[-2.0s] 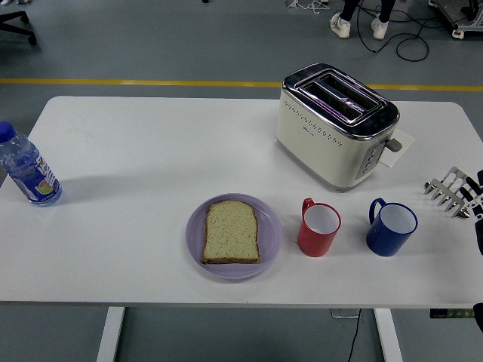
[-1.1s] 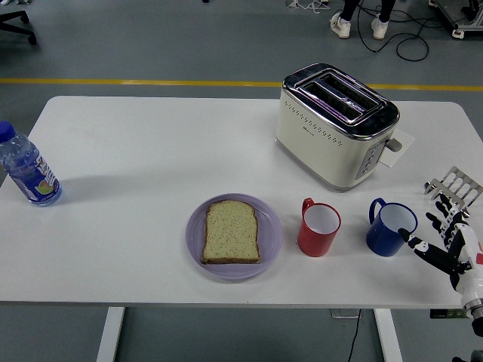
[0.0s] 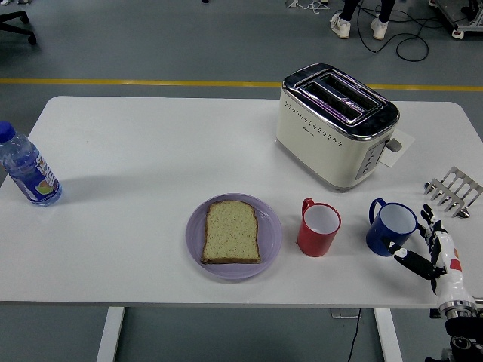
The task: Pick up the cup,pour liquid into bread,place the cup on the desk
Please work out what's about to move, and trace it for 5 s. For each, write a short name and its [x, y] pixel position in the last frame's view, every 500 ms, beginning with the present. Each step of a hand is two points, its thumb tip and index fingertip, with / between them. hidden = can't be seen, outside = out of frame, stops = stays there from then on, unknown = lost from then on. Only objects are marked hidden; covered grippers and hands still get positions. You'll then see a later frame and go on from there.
blue mug: [392, 228] [392, 228] [392, 228] [391, 228] [390, 228] [392, 227] [392, 227] [395, 227] [397, 227] [401, 222] [409, 205]
right robot hand: [383, 239]/[417, 222] [376, 238]/[414, 211] [371, 229]/[414, 205] [366, 226]/[409, 202] [365, 224]/[408, 201] [367, 223]/[409, 202] [368, 222]/[409, 200] [374, 225]/[408, 210] [377, 222]/[409, 210] [380, 219]/[413, 207] [388, 201]/[422, 191]

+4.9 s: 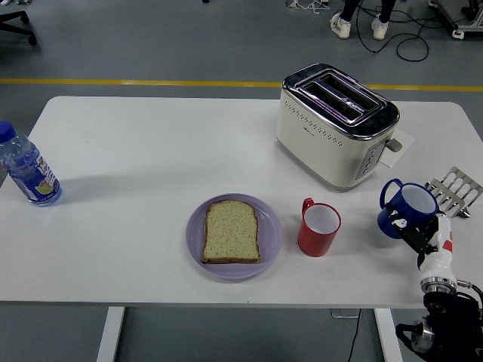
blue mug: [408, 210] [415, 188] [410, 176] [398, 166] [363, 155] [328, 142] [296, 137] [292, 144] [282, 149] [270, 165] [271, 163]
right robot hand: [387, 206]/[420, 195] [393, 183]/[427, 173] [387, 173]/[421, 159] [374, 166]/[407, 148] [341, 161]/[370, 137] [308, 158]/[331, 122] [282, 159]/[295, 115] [284, 167]/[280, 121] [280, 169]/[266, 124] [272, 186]/[251, 146] [273, 183]/[251, 143]

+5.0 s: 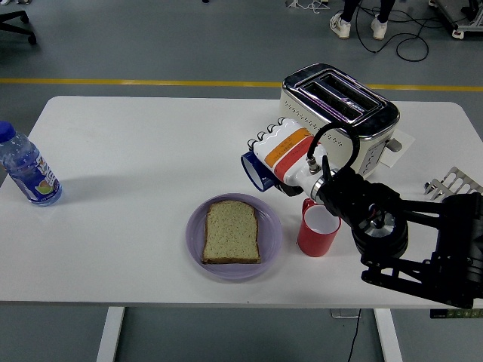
blue mug: [271, 163] [277, 158] [292, 141] [358, 113] [397, 138] [401, 171] [402, 200] [402, 218] [398, 223] stops
right robot hand: [273, 183]/[251, 143] [268, 181]/[266, 136] [274, 162]/[292, 118] [334, 123]/[369, 93] [372, 140]/[409, 120] [376, 172]/[412, 154] [380, 201]/[413, 183] [380, 217]/[414, 201] [377, 223]/[411, 206] stops

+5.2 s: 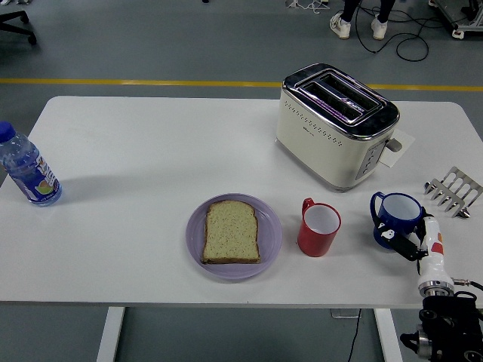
right robot hand: [376, 219]/[408, 204] [376, 220]/[408, 204] [377, 219]/[409, 202] [377, 220]/[410, 202] [377, 222]/[411, 198] [379, 224]/[415, 196] [380, 226]/[417, 198] [380, 227]/[417, 198] [380, 227]/[419, 198] [386, 210]/[417, 189] [425, 170]/[448, 158]

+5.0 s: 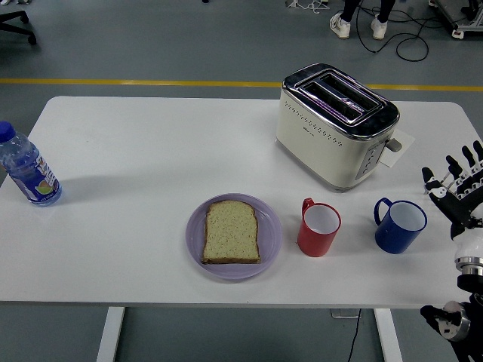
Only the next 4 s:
right robot hand: [425, 170]/[448, 158] [472, 183]/[481, 157] [466, 191]/[481, 168] [466, 197]/[481, 174] [468, 200]/[481, 176] [468, 203]/[481, 179] [468, 205]/[481, 181] [467, 204]/[481, 179] [468, 201]/[481, 176]

